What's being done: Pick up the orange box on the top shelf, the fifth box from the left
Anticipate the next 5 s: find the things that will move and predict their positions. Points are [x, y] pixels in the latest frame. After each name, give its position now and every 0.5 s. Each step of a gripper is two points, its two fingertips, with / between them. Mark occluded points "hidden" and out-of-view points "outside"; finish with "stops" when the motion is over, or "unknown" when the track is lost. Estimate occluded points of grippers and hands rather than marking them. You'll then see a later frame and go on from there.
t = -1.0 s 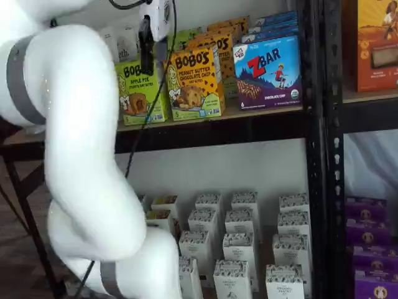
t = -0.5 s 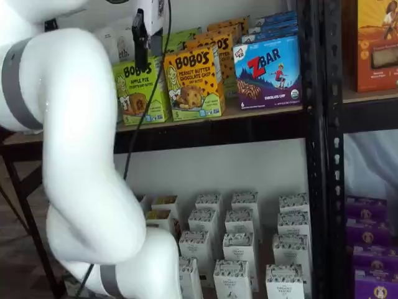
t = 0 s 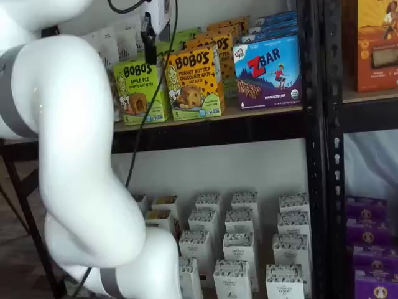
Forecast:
gripper: [152, 61]/[165, 40] [170, 58]/[181, 38] [181, 63]/[190, 43] [186, 70]/[194, 52] [184, 74]/[192, 59] [181, 78]/[190, 62] [181, 77]/[187, 63] [181, 76]/[186, 67] [181, 74]/[186, 65] [182, 75]/[185, 68] [182, 73]/[184, 68]

